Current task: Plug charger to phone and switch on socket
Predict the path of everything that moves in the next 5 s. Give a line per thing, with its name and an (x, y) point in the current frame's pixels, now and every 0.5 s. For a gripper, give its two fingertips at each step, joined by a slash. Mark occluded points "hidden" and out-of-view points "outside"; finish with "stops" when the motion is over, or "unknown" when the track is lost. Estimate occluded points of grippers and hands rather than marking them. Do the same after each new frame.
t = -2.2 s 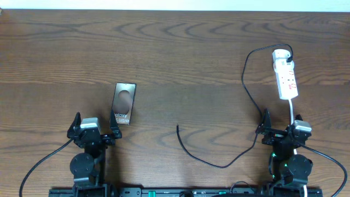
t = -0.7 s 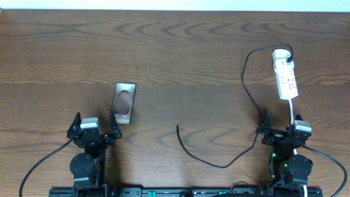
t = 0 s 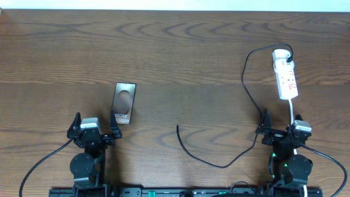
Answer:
robot's left gripper: (81, 114)/(112, 112) (82, 114)/(112, 112) (81, 114)/(112, 112) (75, 108)/(107, 104) (81, 88)/(111, 82) (96, 94)/(114, 91) (98, 93)/(124, 93) (104, 97)/(129, 97) (111, 98)/(135, 99) (112, 98)/(136, 99) (108, 100)/(132, 100)

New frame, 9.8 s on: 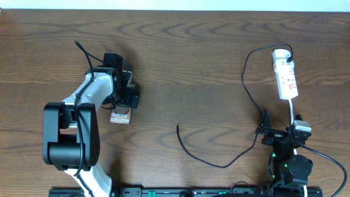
Galaxy smartphone: (123, 103) (123, 104) (122, 104) (122, 104) (122, 104) (122, 104) (122, 104) (124, 103) (125, 103) (137, 91) (153, 75)
robot's left gripper: (113, 101)/(136, 105) (113, 101)/(135, 105) (114, 102)/(134, 105) (115, 102)/(133, 104) (116, 102)/(133, 104) (116, 102)/(133, 104) (116, 102)/(133, 104) (116, 102)/(133, 104) (118, 103)/(135, 105) (125, 86)/(142, 87) (154, 73)/(164, 67)

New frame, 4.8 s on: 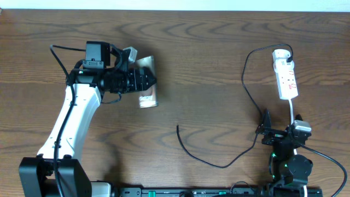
Galaxy smartphone: (147, 82) (162, 65) (162, 64) (162, 60) (161, 66) (156, 75) (155, 76) (154, 77) stops
robot's left gripper: (142, 81)/(157, 79) (159, 68)/(165, 55) (163, 73)/(161, 50) (164, 72)/(160, 49) (163, 74)/(160, 52) (156, 87)/(154, 65) (155, 87)/(153, 65) (154, 87)/(152, 65) (151, 88)/(150, 67) stops
robot's right gripper: (267, 110)/(297, 115) (267, 110)/(297, 115) (267, 110)/(297, 115) (267, 110)/(297, 115) (267, 110)/(297, 115) (273, 108)/(303, 115) (256, 101)/(284, 101) (202, 71)/(218, 65) (162, 75)/(171, 65) (148, 84)/(160, 73) (151, 78)/(163, 73)

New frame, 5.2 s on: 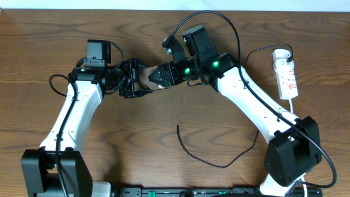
Galaxy smartphone: (152, 78) (153, 79) (154, 80) (158, 79) (166, 73) (194, 44) (162, 24) (144, 30) (141, 29) (143, 27) (135, 28)
robot's left gripper: (151, 88)/(149, 68) (153, 89)/(151, 68) (154, 89)/(153, 69) (153, 78)/(152, 76) (150, 83)/(148, 56) (142, 53)/(142, 28) (138, 32)/(135, 8) (131, 22)/(128, 4) (128, 11)/(128, 10) (128, 9)/(128, 8) (122, 9)/(122, 8)
robot's right gripper: (150, 78)/(162, 74) (148, 82)/(159, 79) (152, 81)/(155, 81) (155, 83)/(155, 83) (168, 73)/(168, 73) (194, 42)/(194, 42) (167, 24)/(167, 25) (145, 31)/(145, 31) (143, 29)/(143, 29) (141, 22)/(143, 37) (140, 18)/(144, 42)

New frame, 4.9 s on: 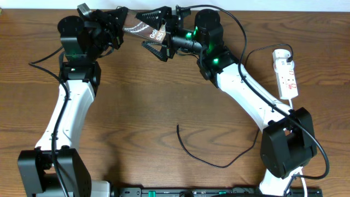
Galaxy smartphone: (144, 26) (96, 36) (102, 60) (102, 62) (101, 63) (94, 64) (86, 65) stops
robot's left gripper: (127, 9)/(126, 8) (81, 18)/(81, 17) (96, 35)/(96, 35) (99, 40)/(99, 39) (94, 41)/(94, 41) (86, 42)/(86, 41) (79, 42)/(79, 42) stops
robot's right gripper: (139, 18)/(143, 43) (165, 17)/(172, 36) (175, 73)/(196, 82) (174, 110)/(199, 107) (175, 131)/(199, 129) (174, 133)/(193, 131) (178, 134)/(188, 133) (184, 137)/(191, 137) (186, 135)/(194, 135) (191, 133)/(191, 133) (197, 143)/(197, 143)

